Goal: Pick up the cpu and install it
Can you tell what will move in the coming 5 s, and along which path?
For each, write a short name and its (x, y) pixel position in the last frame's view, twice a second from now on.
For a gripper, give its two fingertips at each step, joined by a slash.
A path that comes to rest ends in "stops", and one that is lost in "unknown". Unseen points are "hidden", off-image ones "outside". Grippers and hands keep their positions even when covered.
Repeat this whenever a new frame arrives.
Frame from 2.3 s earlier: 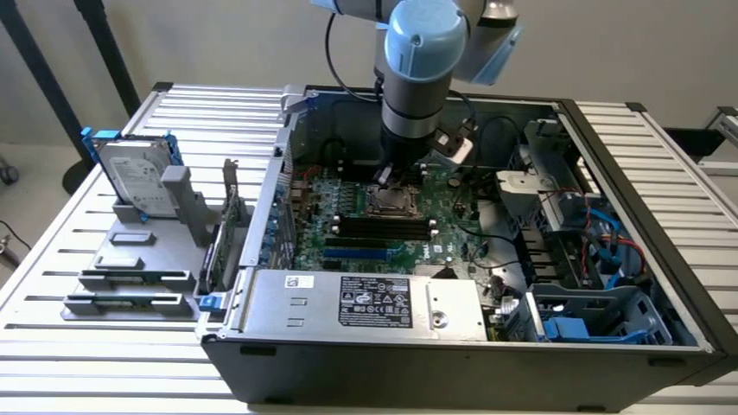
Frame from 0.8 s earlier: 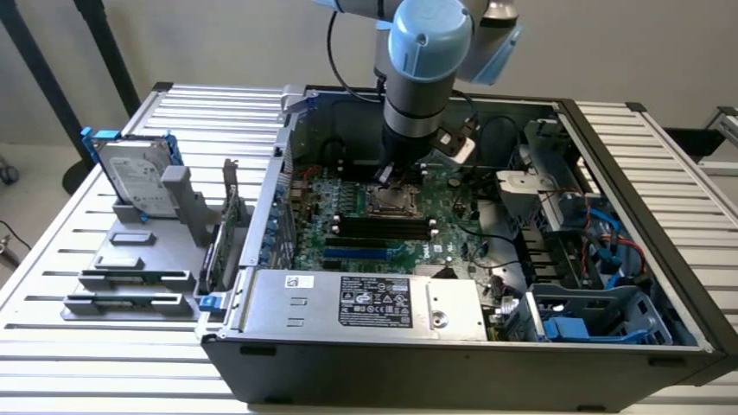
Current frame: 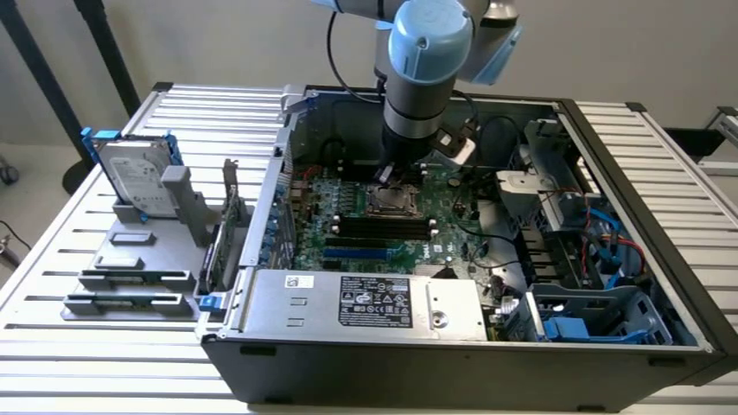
gripper: (399, 180)/(399, 180) (399, 181)/(399, 181) (399, 182)/(399, 182) (399, 178)/(399, 178) (400, 180)/(400, 179) (400, 184)/(400, 184) (399, 189)/(399, 188) (398, 191)/(398, 191) (395, 193)/(395, 193) (391, 194)/(391, 194) (386, 193)/(386, 193)

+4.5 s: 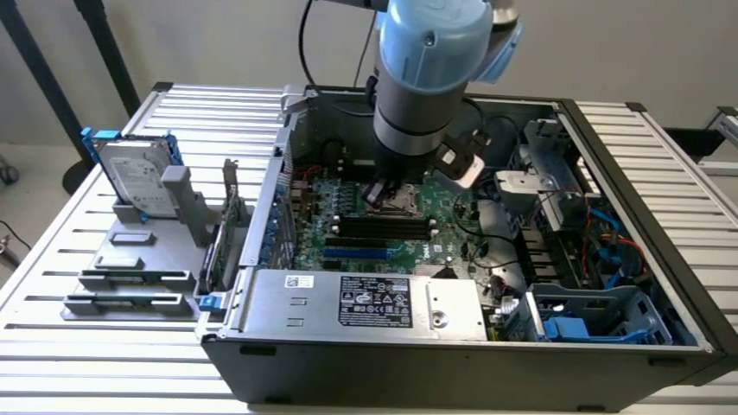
gripper: (391, 194)/(391, 194) (386, 193)/(386, 193) (382, 192)/(382, 191) (377, 192)/(377, 192) (371, 194)/(372, 193) (369, 197)/(370, 197) (366, 200)/(366, 199) (363, 202)/(363, 202) stops

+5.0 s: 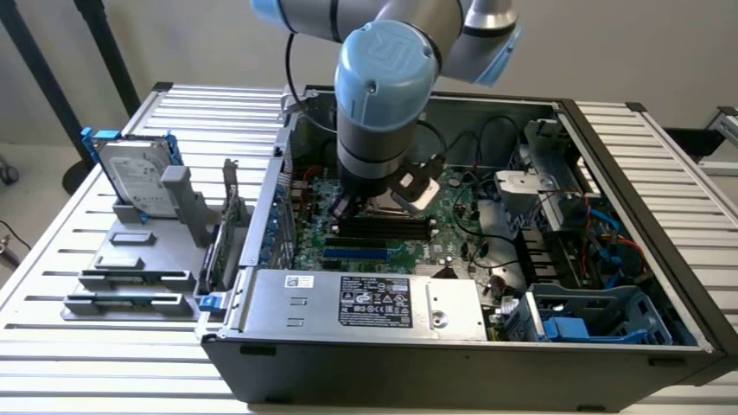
gripper: (361, 206)/(361, 206) (360, 207)/(360, 207) (360, 209)/(360, 209) (360, 210)/(360, 210) (360, 213)/(360, 213) (360, 207)/(360, 207) (360, 199)/(360, 198) (359, 191)/(359, 191) (357, 185)/(358, 185) stops

